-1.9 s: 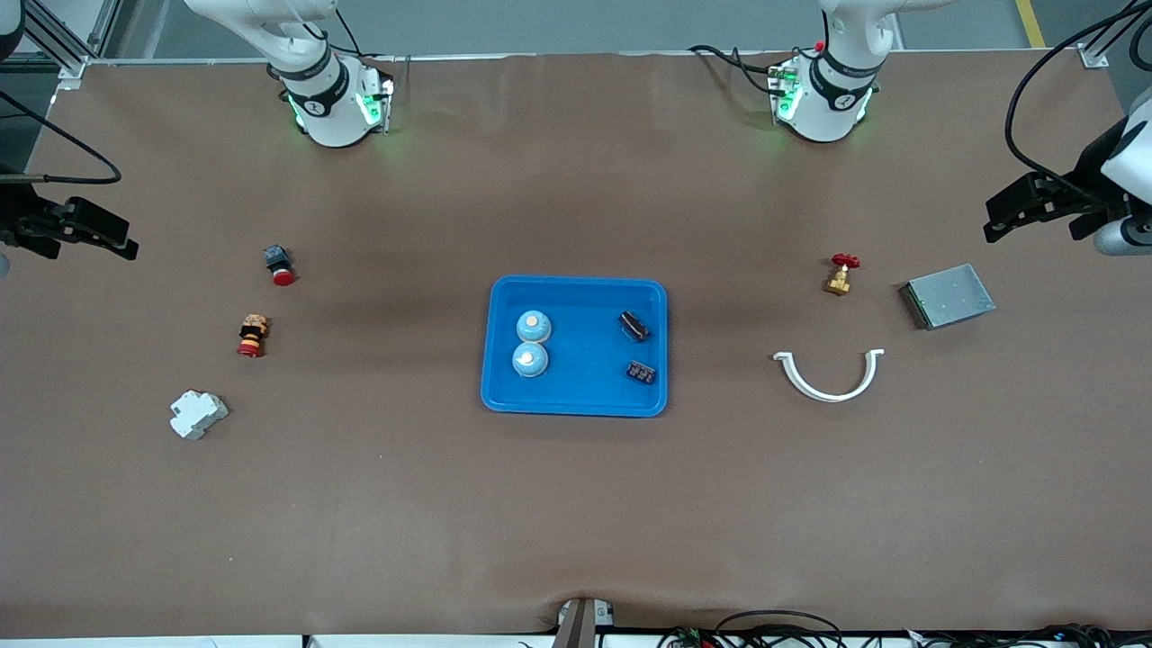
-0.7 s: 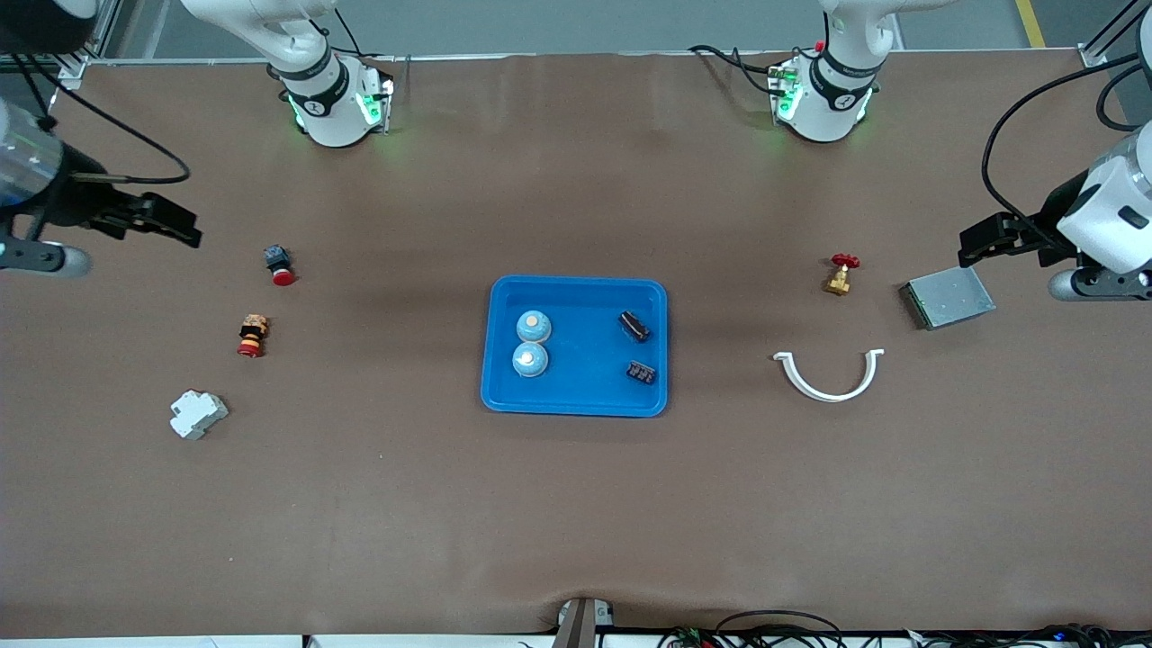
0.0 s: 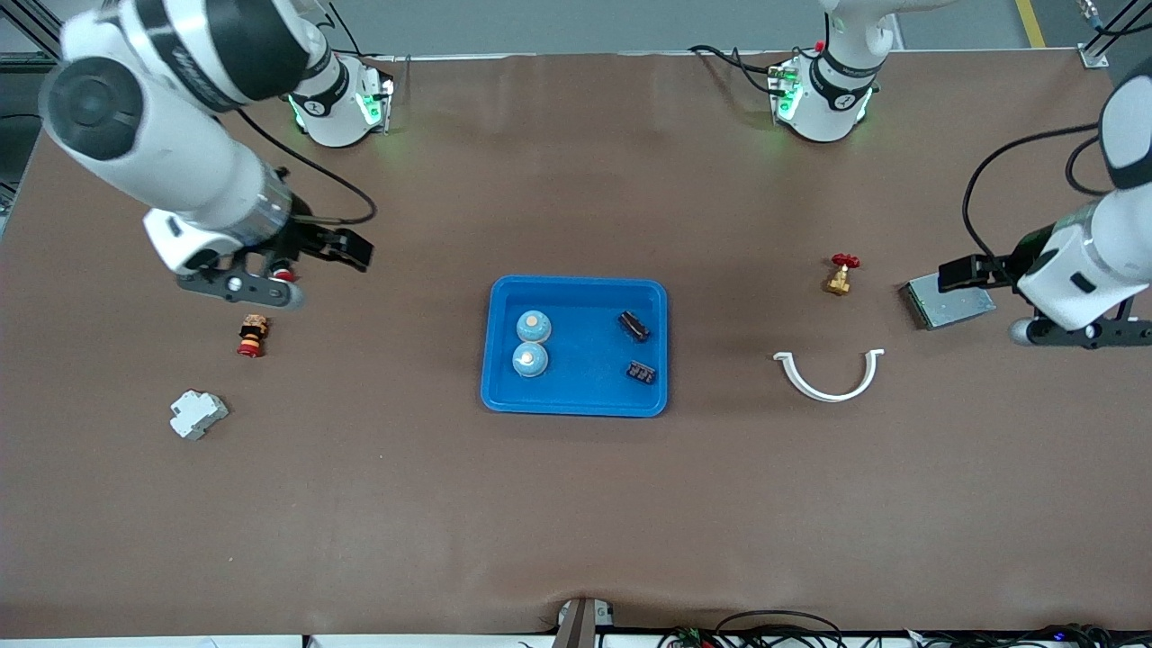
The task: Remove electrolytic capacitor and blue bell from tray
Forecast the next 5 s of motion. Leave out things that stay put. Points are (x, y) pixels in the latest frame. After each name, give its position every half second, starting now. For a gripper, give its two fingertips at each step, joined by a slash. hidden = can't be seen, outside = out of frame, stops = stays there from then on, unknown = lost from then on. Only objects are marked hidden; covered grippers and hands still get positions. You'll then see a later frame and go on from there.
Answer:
robot's left gripper: (941, 287)/(1008, 288) (917, 334)/(978, 333) (857, 361)/(911, 362) (765, 380)/(816, 372) (678, 388)/(723, 369) (644, 393)/(677, 365) (633, 389)/(656, 364) (625, 386)/(647, 362) (632, 380)/(643, 368) (644, 378)/(656, 365) (756, 390)/(771, 377)
robot's right gripper: (303, 255)/(365, 265) (385, 302)/(442, 314) (443, 332)/(496, 340) (474, 353)/(524, 359) (484, 362)/(533, 367) (493, 364)/(541, 368) (499, 365)/(546, 369) (503, 364)/(549, 366) (509, 365)/(551, 367) stops

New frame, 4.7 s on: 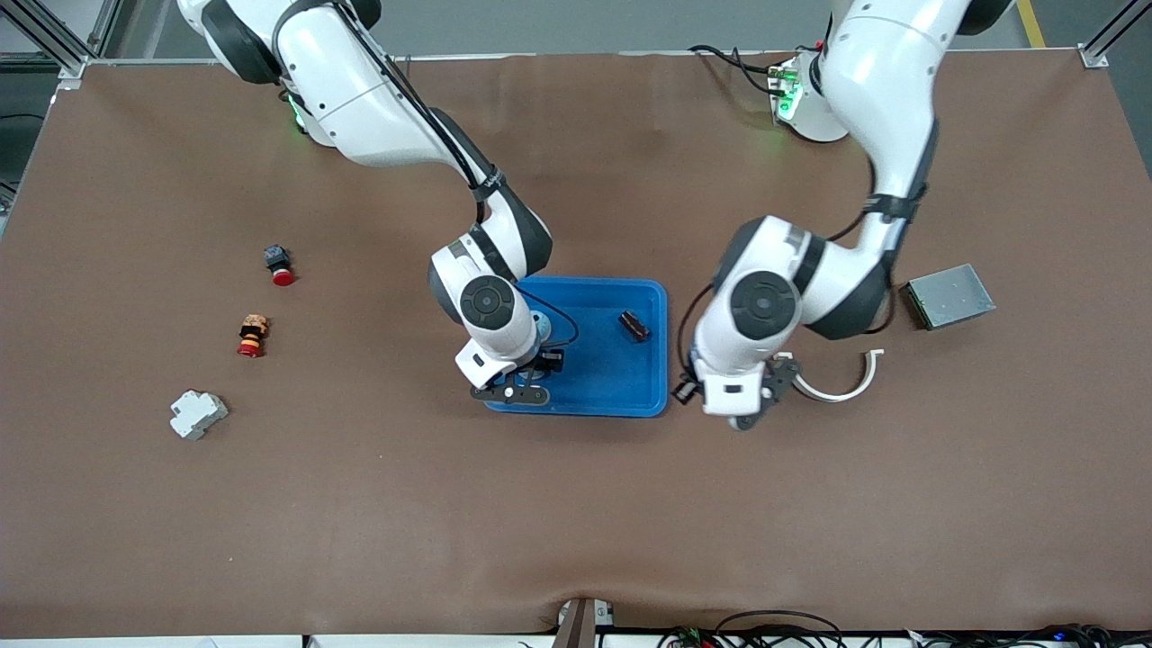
light blue bell: (529, 360) (513, 363) (456, 366) (370, 369) (293, 378) (268, 380) (269, 382) (277, 386) (287, 387) stops
robot's left gripper: (692, 387)/(705, 374) (802, 385)/(817, 374) (850, 379)/(865, 369) (841, 378)/(856, 368) (833, 377)/(848, 367) (826, 373)/(840, 364) (813, 380)/(849, 357) (815, 393)/(856, 366) (803, 390)/(846, 365) (726, 371)/(768, 345) (678, 363)/(708, 336)
robot's right gripper: (516, 368)/(547, 370) (508, 367)/(542, 367) (422, 375)/(463, 370) (348, 382)/(390, 373) (269, 397)/(309, 384) (254, 388)/(290, 375) (255, 395)/(287, 379) (264, 403)/(294, 387) (274, 400)/(303, 383) stops

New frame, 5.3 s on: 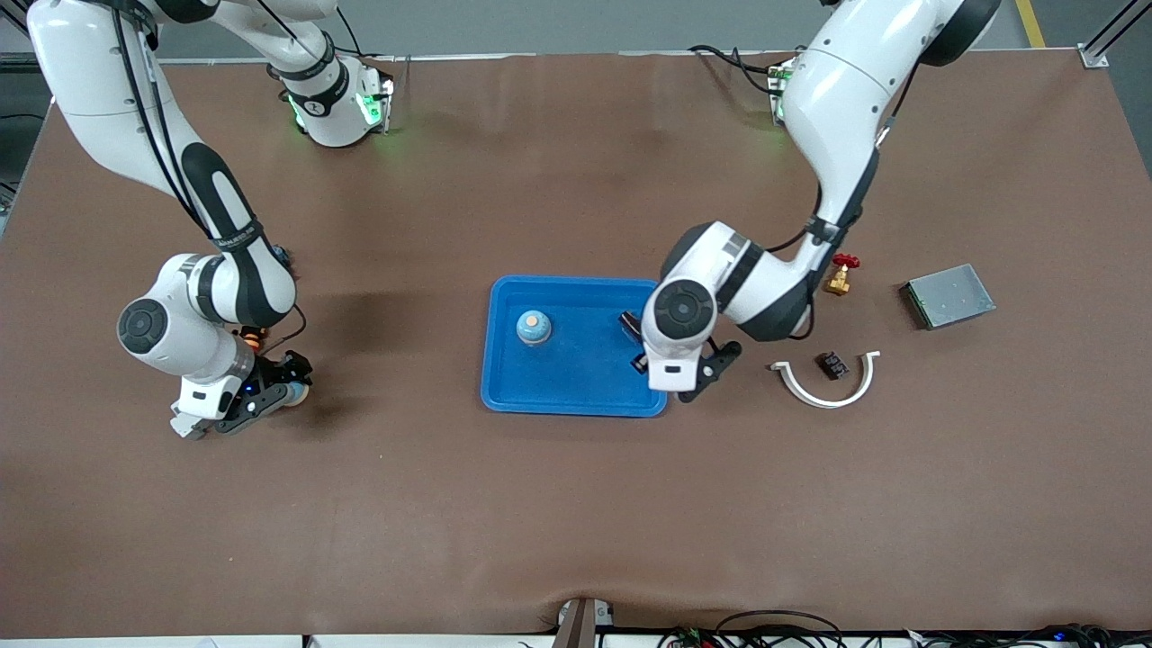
dark brown electrolytic capacitor: (634, 326) hidden hidden hidden hidden hidden (810, 403) (851, 416) (897, 439) (907, 450) (900, 455)
robot's left gripper: (647, 358)/(673, 332) (629, 348)/(652, 326) (625, 344)/(647, 322) (624, 337)/(636, 326) (634, 350)/(645, 340) (705, 387)/(718, 377) (781, 414)/(796, 406) (843, 432)/(859, 427) (888, 456)/(905, 454) (902, 464)/(919, 463) (896, 470)/(912, 469)
robot's right gripper: (267, 405)/(305, 382) (263, 406)/(304, 381) (275, 400)/(317, 379) (296, 386)/(341, 372) (328, 372)/(375, 365) (394, 346)/(442, 348) (454, 323)/(502, 330) (485, 318)/(532, 327) (498, 325)/(544, 333) stops

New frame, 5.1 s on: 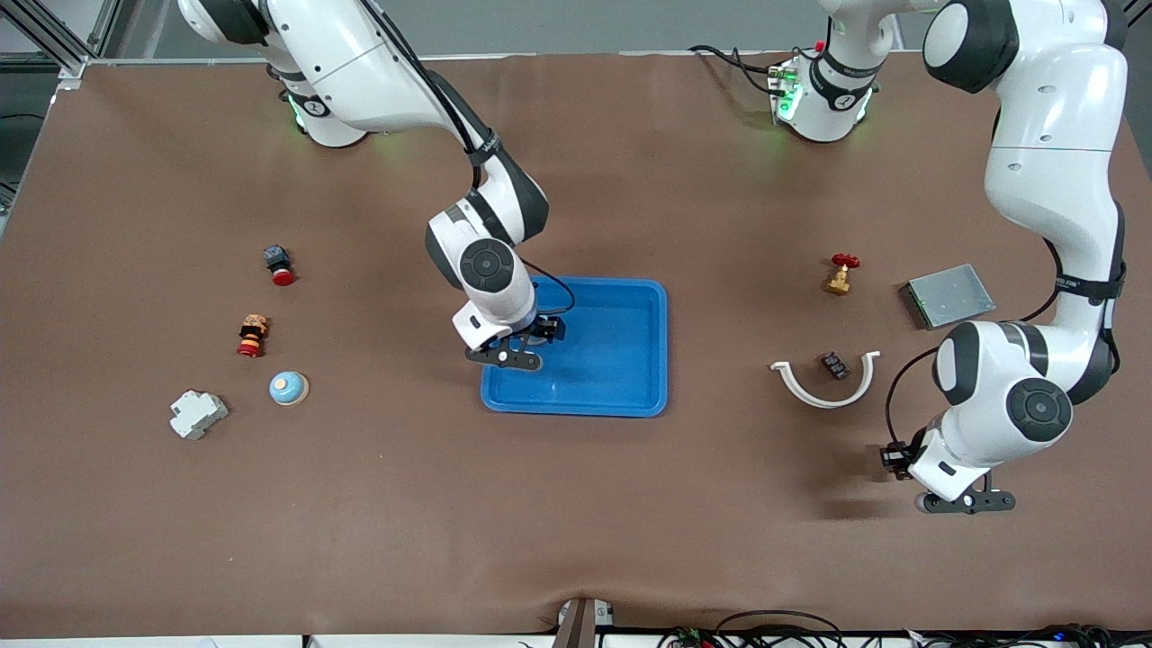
light blue bell: (533, 326) (533, 326) (533, 326) (533, 326) (532, 326) (492, 329) (428, 335) (375, 354) (341, 375) (335, 385) (335, 390)
dark brown electrolytic capacitor: (898, 455) (882, 444) (880, 441) (875, 435) stops
robot's left gripper: (892, 468)/(908, 467) (876, 453)/(892, 452) (875, 452)/(891, 451) (871, 449)/(887, 448) (863, 438)/(879, 437) (863, 437)/(879, 436) (850, 439)/(896, 435) (889, 451)/(942, 444) (989, 389)/(1048, 373) (1027, 338)/(1092, 319) (990, 267)/(1060, 255)
robot's right gripper: (504, 331)/(549, 337) (509, 331)/(554, 336) (515, 325)/(559, 329) (522, 326)/(553, 329) (520, 324)/(552, 327) (476, 317)/(512, 320) (407, 329)/(445, 327) (346, 356)/(384, 349) (321, 378)/(358, 368) (320, 390)/(355, 379) (316, 396)/(349, 385)

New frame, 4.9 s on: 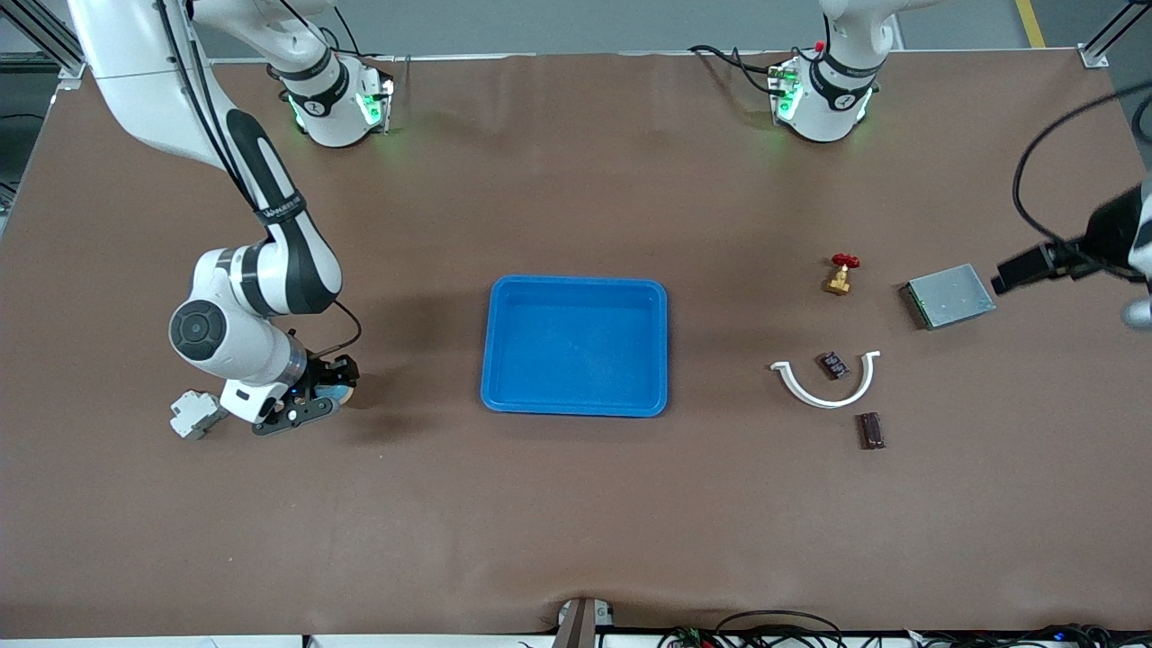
robot's left gripper: (997, 289)/(1066, 275) (1007, 264)/(1081, 250) (1009, 244)/(1085, 230) (1002, 233)/(1080, 227) (1009, 222)/(1089, 219) (1011, 223)/(1090, 220) (1011, 224)/(1091, 220) (1013, 225)/(1093, 221) (1012, 224)/(1092, 221) (1003, 224)/(1083, 221) (1020, 223)/(1098, 219)
robot's right gripper: (317, 394)/(351, 383) (319, 401)/(352, 389) (323, 405)/(355, 394) (325, 406)/(357, 395) (314, 407)/(359, 391) (309, 378)/(357, 367) (276, 314)/(329, 305) (191, 237)/(254, 232) (87, 212)/(161, 213) (49, 230)/(122, 238) (52, 233)/(126, 239)

